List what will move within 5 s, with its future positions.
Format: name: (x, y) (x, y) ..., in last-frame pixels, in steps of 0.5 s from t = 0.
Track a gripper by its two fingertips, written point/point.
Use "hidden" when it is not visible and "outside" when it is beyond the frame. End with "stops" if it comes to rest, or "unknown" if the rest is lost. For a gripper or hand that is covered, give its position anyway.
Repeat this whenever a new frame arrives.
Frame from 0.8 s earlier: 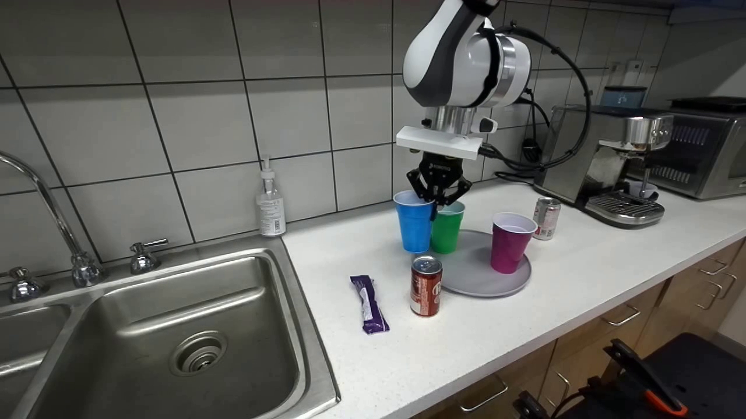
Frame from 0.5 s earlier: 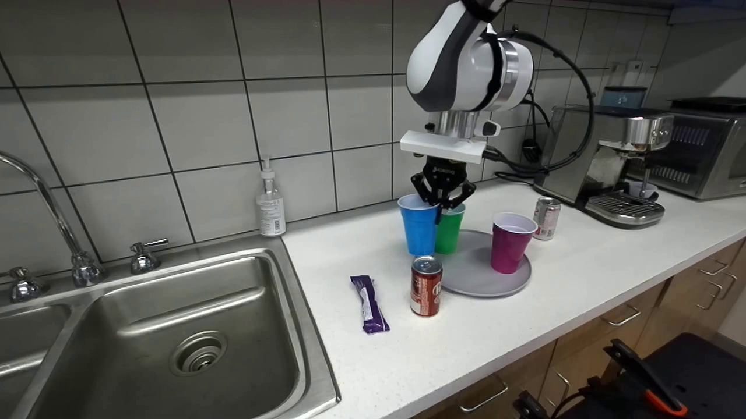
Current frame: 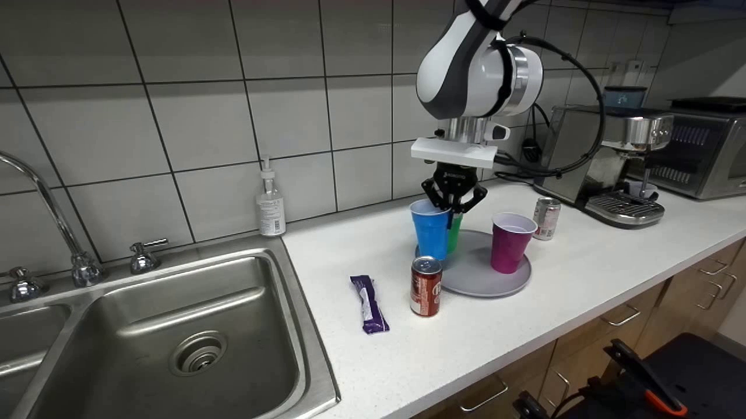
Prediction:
blue plastic cup: (431, 229) (437, 234) (446, 238) (449, 242) (452, 248) stops
gripper: (449, 228)/(448, 227) (454, 231)/(453, 231) (465, 234)/(464, 234) (467, 239)/(466, 238) (471, 244)/(469, 244) (483, 243)/(458, 239) (490, 228)/(447, 219) (484, 213)/(440, 207) (478, 210)/(434, 206) stops

